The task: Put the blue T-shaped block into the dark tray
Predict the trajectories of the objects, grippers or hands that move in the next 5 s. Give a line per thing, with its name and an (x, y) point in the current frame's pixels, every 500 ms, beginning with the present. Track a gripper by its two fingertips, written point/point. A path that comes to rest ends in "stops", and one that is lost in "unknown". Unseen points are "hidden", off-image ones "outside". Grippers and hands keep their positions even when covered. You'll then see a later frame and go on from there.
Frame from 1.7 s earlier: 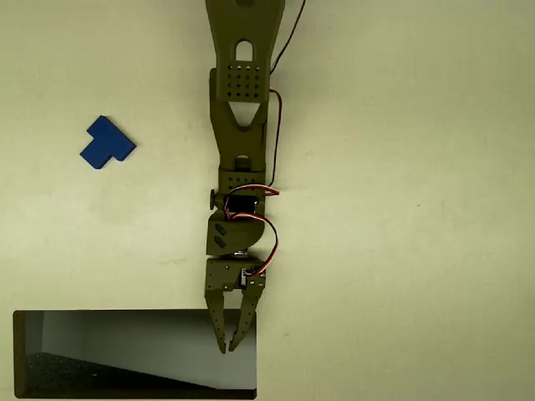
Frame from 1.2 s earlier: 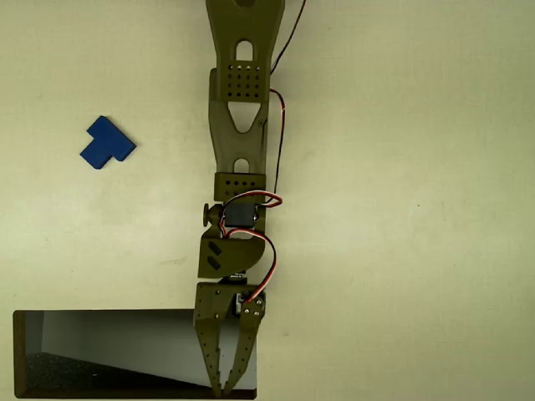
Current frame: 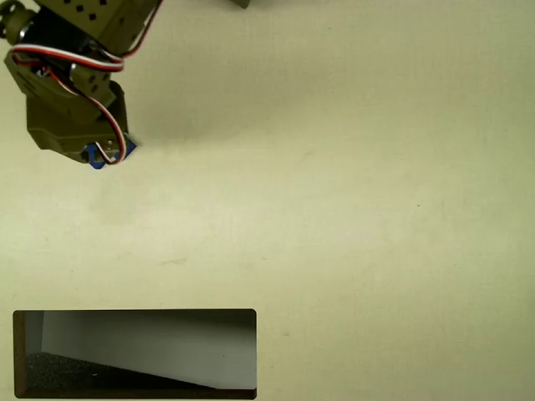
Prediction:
blue T-shaped block: (108, 142) (108, 143) (109, 144) (126, 160) (166, 199) (206, 237) (206, 237) (206, 239) (206, 241) (199, 276) hidden
gripper: (87, 160)/(99, 159) (90, 148)/(100, 146) (93, 136)/(101, 132) (108, 141)/(114, 136) (141, 170)/(147, 165) (175, 199)/(181, 194) (200, 201)/(206, 196) (225, 210)/(231, 205) (231, 202)/(236, 196) (205, 241)/(210, 236) (196, 293)/(203, 289)

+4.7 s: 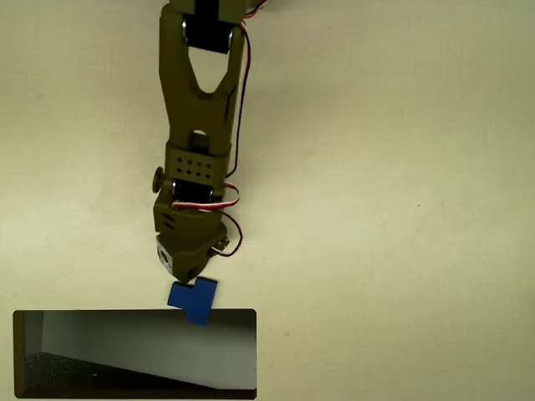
gripper: (189, 274)/(195, 269) (201, 306)/(208, 302) (214, 338)/(221, 336) (202, 353)/(209, 351) (204, 351)/(212, 350) (221, 354)/(228, 352) stops

